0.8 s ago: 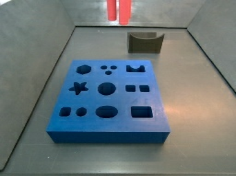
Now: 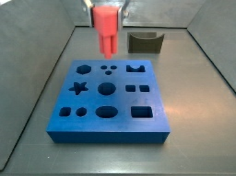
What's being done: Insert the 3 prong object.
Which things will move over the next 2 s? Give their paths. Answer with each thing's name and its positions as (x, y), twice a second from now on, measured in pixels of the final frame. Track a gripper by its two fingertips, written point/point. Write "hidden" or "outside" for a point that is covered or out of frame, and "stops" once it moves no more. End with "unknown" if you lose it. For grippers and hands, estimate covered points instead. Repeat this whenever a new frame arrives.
red three-prong peg: (107, 28) (107, 41) (109, 51) (110, 58) (107, 63)
robot gripper: (92, 26)/(119, 30) (93, 39)/(119, 42) (95, 49)/(120, 53) (97, 56)/(121, 60) (94, 62)/(118, 66)

